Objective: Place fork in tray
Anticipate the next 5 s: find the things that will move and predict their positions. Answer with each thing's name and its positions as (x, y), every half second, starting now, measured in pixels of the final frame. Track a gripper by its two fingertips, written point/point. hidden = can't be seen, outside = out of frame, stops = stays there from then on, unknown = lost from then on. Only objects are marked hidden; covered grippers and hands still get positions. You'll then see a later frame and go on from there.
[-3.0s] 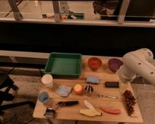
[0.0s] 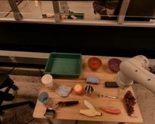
robot's right gripper: (120, 96)/(114, 78) (116, 101)/(110, 83) (113, 103)/(108, 86) (112, 103)/(107, 86) (112, 103)/(107, 85) (112, 102)/(106, 85) (110, 100)/(105, 84) (109, 102)/(104, 86) (109, 102)/(105, 86) (111, 102)/(106, 86) (110, 103)/(106, 87)

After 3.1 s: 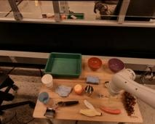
robot's right gripper: (110, 101)/(105, 85) (109, 102)/(104, 86) (110, 102)/(105, 86) (111, 102)/(107, 87) (110, 103)/(106, 87) (111, 105)/(107, 89) (111, 106)/(107, 90) (110, 104)/(106, 88) (109, 103)/(105, 87) (109, 102)/(105, 89) (109, 99)/(106, 90)

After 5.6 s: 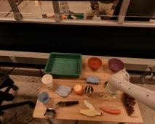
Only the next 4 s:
metal fork: (108, 96) (108, 96) (107, 95) (106, 93) (105, 91) (105, 89) (104, 88) (103, 86) (102, 85)
robot's right gripper: (108, 98)/(105, 90) (107, 95)/(106, 94) (107, 95)/(106, 94) (109, 93)/(109, 92) (109, 92)/(109, 91) (109, 91)/(109, 90) (107, 88)/(106, 87) (103, 84)/(103, 83) (100, 82)/(100, 81)

